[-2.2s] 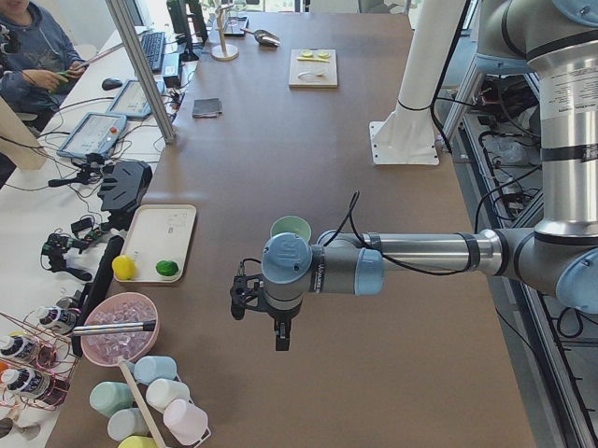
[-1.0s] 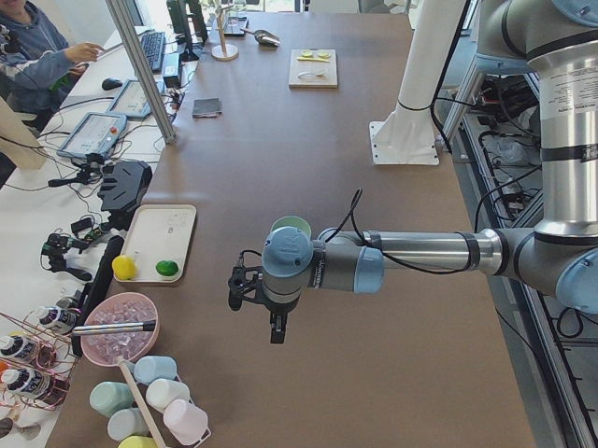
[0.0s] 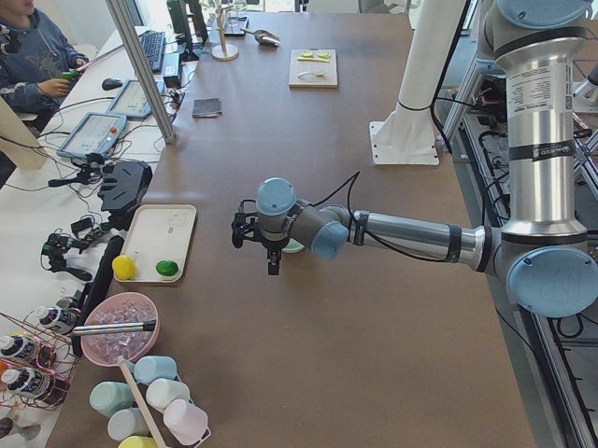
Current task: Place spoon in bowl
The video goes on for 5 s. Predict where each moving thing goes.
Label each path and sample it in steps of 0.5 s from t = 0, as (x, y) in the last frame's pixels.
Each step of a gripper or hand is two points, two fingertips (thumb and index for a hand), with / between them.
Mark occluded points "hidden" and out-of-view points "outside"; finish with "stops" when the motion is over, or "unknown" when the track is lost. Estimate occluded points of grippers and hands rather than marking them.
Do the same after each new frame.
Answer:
light green bowl: (291, 234) (291, 234) (291, 234) (291, 234) (282, 210) (271, 174) (276, 154) (286, 138) (293, 131) stops
left gripper: (273, 275)/(274, 271) (276, 270)/(277, 265) (278, 265)/(280, 259) (281, 261)/(283, 254) (278, 234)/(278, 229) (273, 196)/(272, 192) (279, 172)/(278, 169) (289, 152)/(288, 149) (295, 143)/(294, 141) stops
right gripper: (304, 11)/(304, 8) (305, 13)/(305, 10) (306, 15)/(306, 12) (307, 17)/(307, 14) (306, 23)/(306, 20) (303, 30)/(303, 26) (306, 43)/(305, 39) (309, 57)/(309, 54) (311, 67)/(310, 63) (310, 73)/(309, 69) (310, 74)/(309, 71)
hand on the left: (65, 81)/(71, 85) (66, 83)/(72, 87) (67, 85)/(72, 88) (67, 87)/(73, 90) (65, 87)/(72, 91) (62, 85)/(70, 91) (59, 90)/(65, 96) (55, 96)/(60, 103) outside outside outside

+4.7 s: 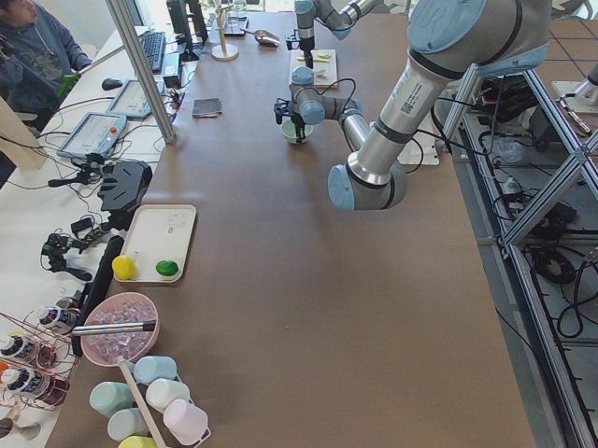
white spoon: (312, 74) (312, 74) (310, 74) (304, 75) (298, 79) (294, 95) (289, 110) (288, 119) (289, 123) (289, 127) (290, 129)
left gripper: (299, 143)/(298, 140) (300, 144)/(298, 139) (296, 150)/(293, 145) (280, 165)/(277, 160) (266, 181)/(263, 176) (260, 198)/(256, 193) (253, 216)/(248, 211) (251, 224)/(246, 220) (251, 229)/(245, 224) (251, 234)/(245, 229) (255, 260)/(250, 254)
right gripper: (310, 75)/(309, 71) (310, 74)/(309, 71) (307, 74)/(307, 72) (300, 76)/(300, 74) (294, 80)/(294, 78) (288, 96)/(289, 93) (283, 111)/(284, 109) (280, 110)/(281, 107) (279, 100)/(280, 96) (278, 90)/(278, 86) (283, 69)/(283, 66)

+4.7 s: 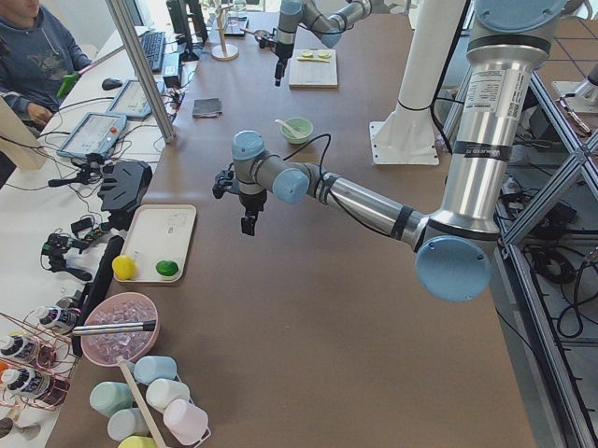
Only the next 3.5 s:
left gripper: (250, 235)/(245, 231) (258, 273)/(253, 268) (265, 311)/(261, 305) (270, 338)/(267, 332) (271, 333)/(268, 326) (272, 327)/(268, 320) stops
right gripper: (278, 86)/(278, 82) (286, 60)/(286, 57) (295, 34)/(295, 31) (302, 15)/(302, 12) (305, 15)/(305, 13) stops
hand on the left: (49, 112)/(51, 119) outside outside outside outside outside outside (65, 87)/(71, 91)

